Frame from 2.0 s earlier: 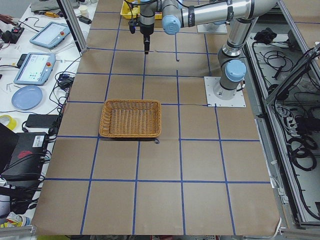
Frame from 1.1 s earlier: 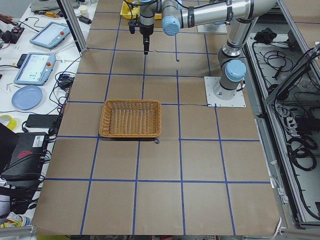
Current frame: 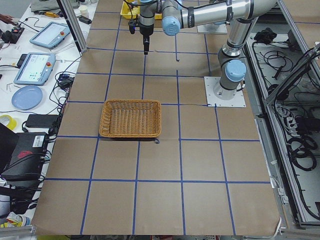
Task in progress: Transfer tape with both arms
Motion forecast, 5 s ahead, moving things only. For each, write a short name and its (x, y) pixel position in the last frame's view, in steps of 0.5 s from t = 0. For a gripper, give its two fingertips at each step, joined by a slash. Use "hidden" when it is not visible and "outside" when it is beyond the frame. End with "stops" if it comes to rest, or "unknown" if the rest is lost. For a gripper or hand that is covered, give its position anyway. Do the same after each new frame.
robot's right gripper: outside outside outside outside outside (148, 3)/outside (148, 7)/(145, 3) (147, 5)/(147, 4) outside (135, 4)/(134, 3) (137, 27)/(137, 25)

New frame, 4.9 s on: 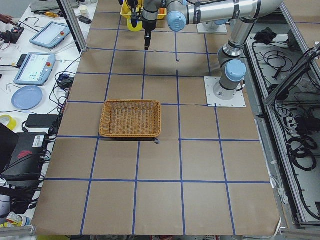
yellow tape roll: (134, 25) (146, 38) (156, 48) (162, 48) (162, 49) (162, 49) (162, 49) (162, 49) (162, 49) (157, 52) (149, 58)
robot's left gripper: (147, 50)/(147, 40) (147, 51)/(147, 40) (146, 51)/(147, 40) (146, 51)/(147, 41) (146, 53)/(147, 43) (146, 54)/(146, 44) (149, 52)/(150, 43) (156, 54)/(156, 45) (160, 56)/(160, 47) (161, 55)/(161, 52) (155, 51)/(155, 49)
robot's right gripper: (136, 22)/(136, 21) (147, 43)/(147, 41) (158, 44)/(158, 42) (162, 45)/(162, 43) (156, 43)/(156, 36) (151, 22)/(151, 15) (152, 3)/outside outside stops

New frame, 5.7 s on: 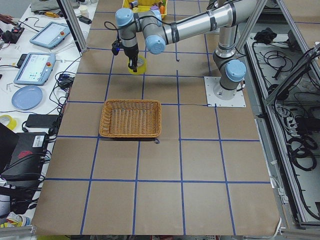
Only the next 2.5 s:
yellow tape roll: (137, 65) (135, 90) (133, 113) (133, 116) (133, 119) (133, 122)
robot's left gripper: (136, 73)/(136, 71) (135, 109)/(136, 106) (133, 123)/(133, 119) (129, 110)/(131, 97) (136, 73)/(136, 61) (145, 46)/(144, 36)

